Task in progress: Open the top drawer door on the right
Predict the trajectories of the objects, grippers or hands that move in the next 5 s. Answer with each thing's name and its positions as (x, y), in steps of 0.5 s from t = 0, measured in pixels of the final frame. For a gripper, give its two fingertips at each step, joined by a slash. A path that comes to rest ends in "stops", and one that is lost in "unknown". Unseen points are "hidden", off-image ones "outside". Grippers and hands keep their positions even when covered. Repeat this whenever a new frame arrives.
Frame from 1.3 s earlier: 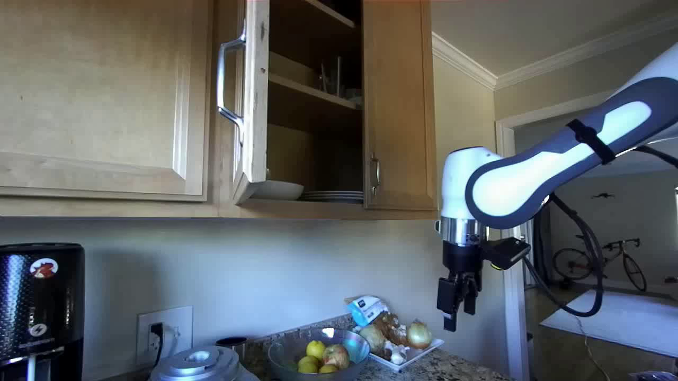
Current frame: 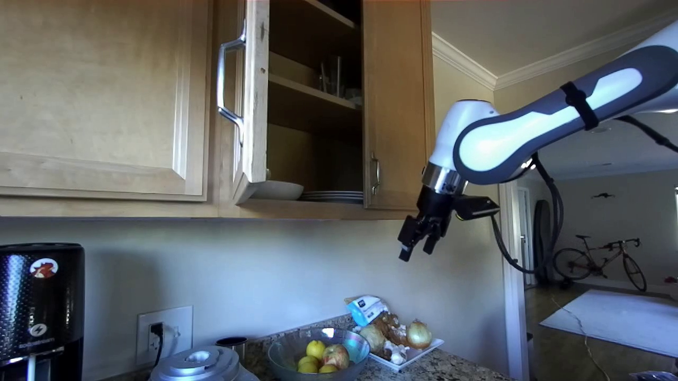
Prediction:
wooden cabinet door with metal handle: (399, 105) (399, 105) (399, 105) (399, 105) (399, 105) (399, 105) (400, 105) (421, 104) (446, 104) (467, 104) (478, 104)
black robot gripper: (404, 259)/(427, 252) (391, 229)/(414, 225) (382, 208)/(404, 205) (373, 187)/(395, 186) (372, 179)/(388, 178) (372, 183)/(377, 183) (374, 183)/(378, 183) (421, 188)/(428, 186) (476, 193)/(486, 189) (519, 204)/(531, 199) (514, 241)/(524, 234)

